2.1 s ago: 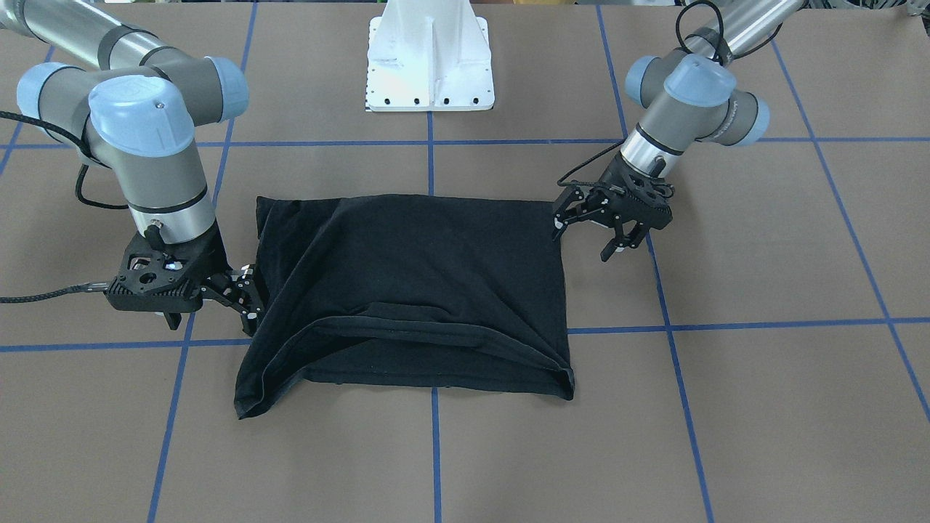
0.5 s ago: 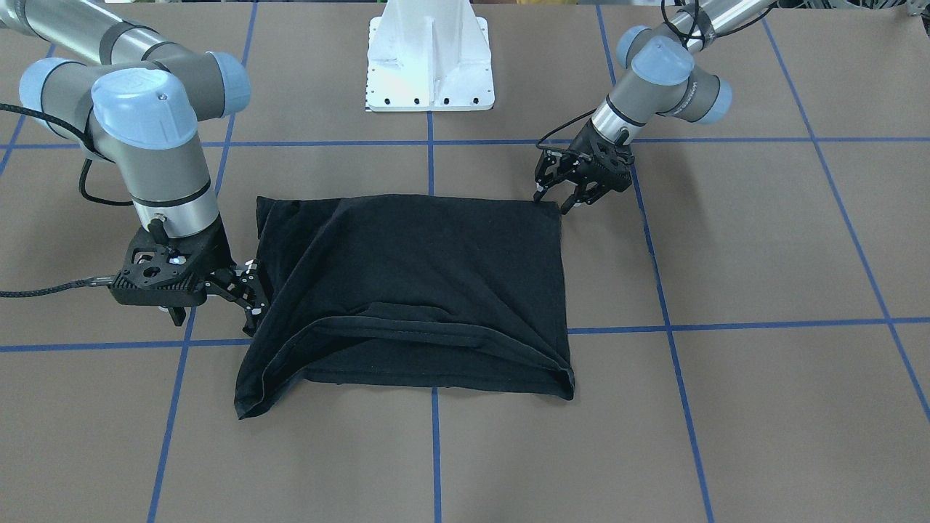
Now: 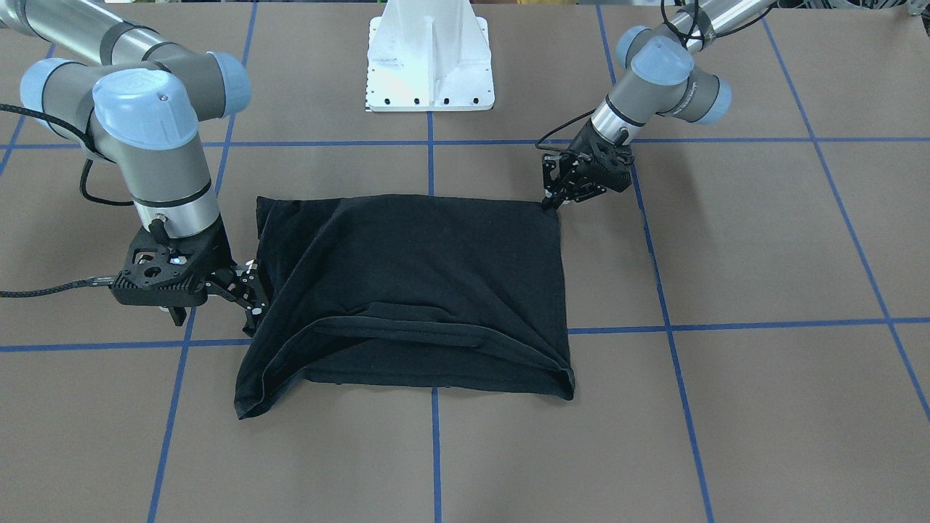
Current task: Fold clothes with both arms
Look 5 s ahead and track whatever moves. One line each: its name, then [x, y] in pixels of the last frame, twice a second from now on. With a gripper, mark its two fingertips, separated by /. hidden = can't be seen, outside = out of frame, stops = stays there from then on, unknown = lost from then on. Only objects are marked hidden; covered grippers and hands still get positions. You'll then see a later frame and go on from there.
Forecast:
black garment: [410, 295] [411, 295] [467, 309] [529, 325] [566, 338] [572, 346] [578, 355] stops
robot's left gripper: [552, 211]/[542, 207] [553, 206]/[552, 205] [601, 219]/[601, 218] [705, 310]/[704, 310] [742, 434]/[741, 434] [771, 453]/[752, 444] [820, 420]/[760, 392] [820, 405]/[758, 377] stops
robot's right gripper: [253, 324]/[186, 322] [254, 323]/[187, 322] [272, 314]/[207, 314] [291, 304]/[227, 305] [306, 296]/[244, 299] [328, 291]/[268, 294] [420, 290]/[362, 293] [484, 263]/[431, 277] [486, 253]/[448, 277] [478, 259]/[450, 282] [488, 259]/[464, 280]

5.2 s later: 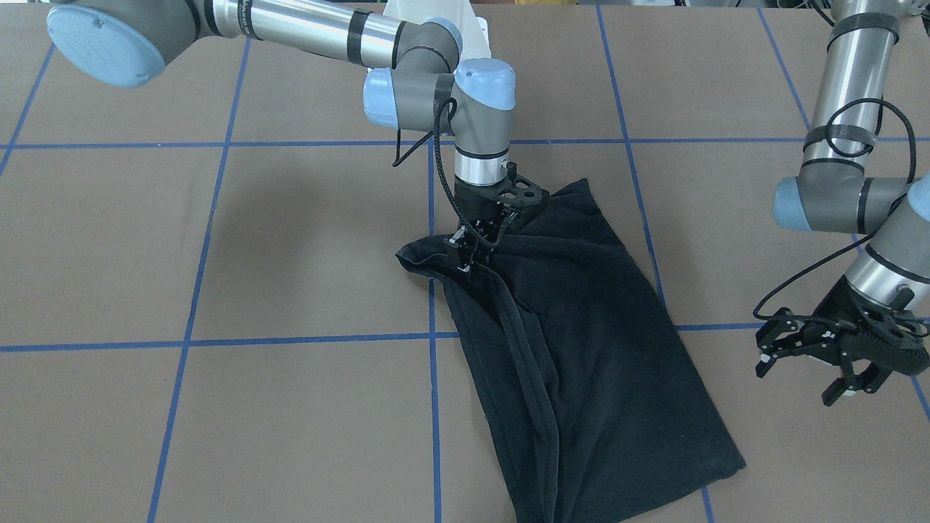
black garment: [580, 357] [580, 357] [580, 357] [569, 355] [527, 347] [521, 345] stops
robot's left gripper: [821, 400]/[759, 374] [822, 398]/[761, 372] [822, 397]/[761, 372] [822, 397]/[760, 372] [820, 397]/[759, 372] [819, 396]/[758, 372] [765, 377]/[709, 354] [621, 287]/[577, 270] [571, 237]/[533, 228] [563, 198]/[526, 191] [555, 187]/[521, 183]
robot's right gripper: [484, 265]/[467, 279] [483, 268]/[472, 277] [480, 266]/[480, 266] [460, 282]/[460, 282] [383, 268]/[383, 268] [393, 237]/[374, 245] [380, 261]/[327, 278] [379, 260]/[323, 271] stops

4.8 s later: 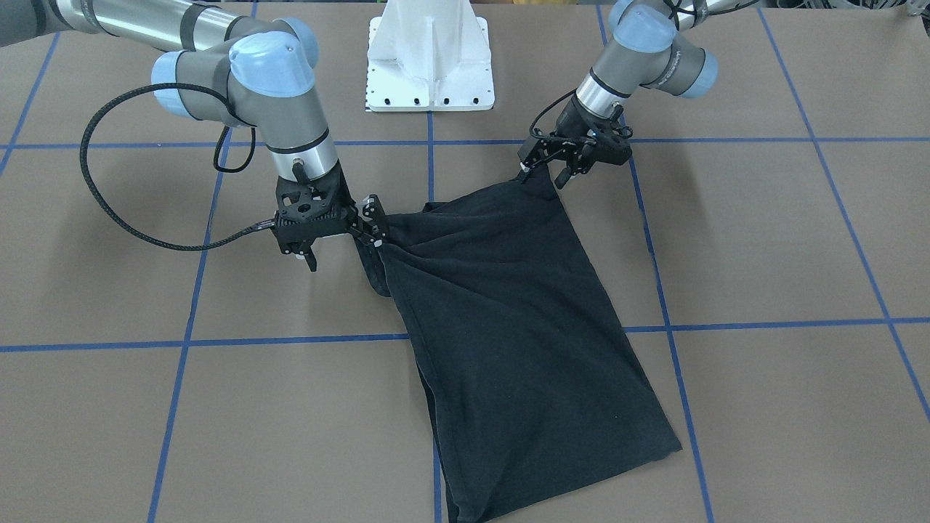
black garment: [519, 344] [519, 344] [519, 344] [517, 330] [514, 312] [515, 299] [518, 290] stops
robot's left gripper: [556, 188]/[521, 182] [553, 190]/[524, 186] [551, 189]/[525, 186] [534, 186]/[532, 186] [517, 165]/[514, 165] [526, 138]/[524, 137] stops
robot's right gripper: [375, 258]/[318, 268] [375, 257]/[318, 268] [375, 257]/[319, 268] [375, 257]/[319, 267] [370, 247]/[314, 259] [392, 207]/[338, 220] [415, 190]/[366, 200] [446, 198]/[402, 197] [433, 205]/[390, 202] [430, 203]/[392, 199] [424, 202]/[402, 199]

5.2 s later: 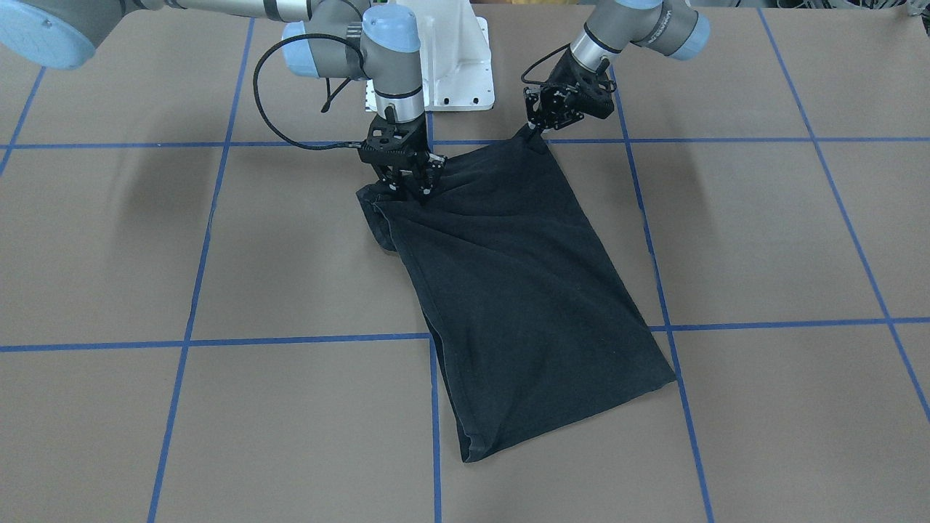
black garment: [519, 288] [520, 288] [519, 287] [517, 285] [505, 274] [482, 252] [459, 230] [454, 239] [457, 261] [459, 271] [459, 276]
robot's left gripper: [530, 141]/[527, 140] [529, 141]/[526, 140] [526, 140]/[524, 139] [509, 127]/[507, 126] [498, 94]/[495, 92] [493, 87]/[491, 86] [509, 111]/[507, 109] [508, 150]/[506, 148] [524, 218]/[521, 217] [539, 268]/[536, 268] [549, 289]/[546, 289]
robot's right gripper: [425, 202]/[402, 199] [421, 203]/[414, 202] [420, 205]/[419, 205] [418, 190]/[417, 190] [386, 107]/[385, 107] [381, 89]/[380, 89] [383, 130]/[382, 130] [396, 173]/[395, 173] [402, 220]/[401, 220] [418, 276]/[417, 276] [425, 304]/[424, 304]

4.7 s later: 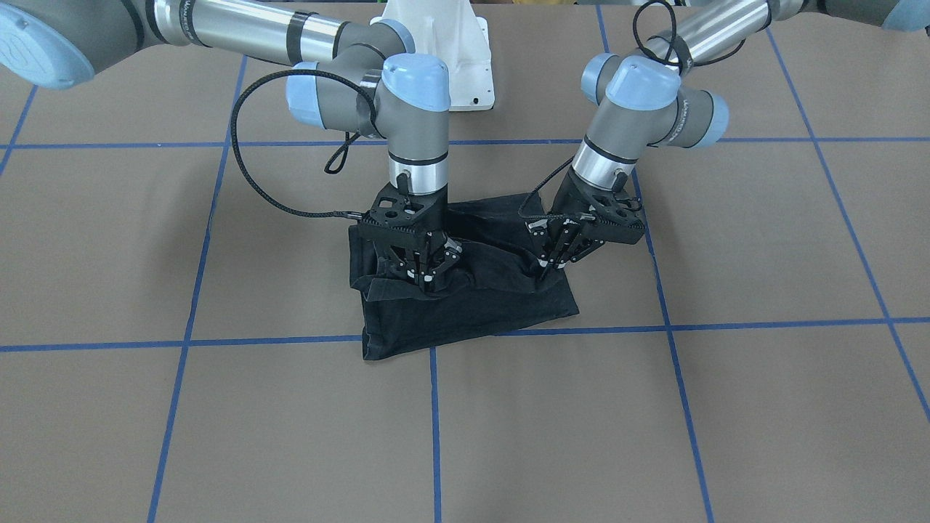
robot's left gripper: [544, 277]/[540, 277] [548, 295]/[545, 295] [554, 306]/[542, 305] [626, 306]/[577, 292] [652, 303]/[600, 285] [654, 302]/[602, 285] [654, 302]/[602, 285] [653, 300]/[602, 283] [663, 288]/[611, 270] [740, 274]/[680, 260] [911, 272]/[843, 269]
robot's right gripper: [422, 289]/[421, 289] [424, 307]/[422, 307] [432, 330]/[418, 326] [478, 303]/[421, 294] [488, 259]/[440, 254] [442, 295]/[435, 294] [440, 348]/[440, 348] [437, 396]/[437, 396] [417, 420]/[414, 419] [397, 412]/[345, 410] [248, 372]/[178, 379]

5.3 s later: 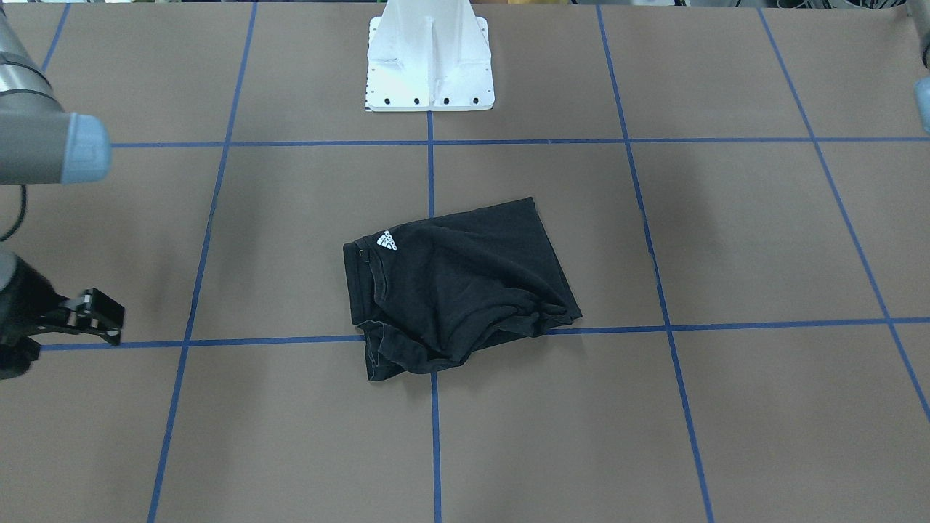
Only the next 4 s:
robot's right gripper: [118, 340]/[44, 354] outside outside outside outside outside outside stops

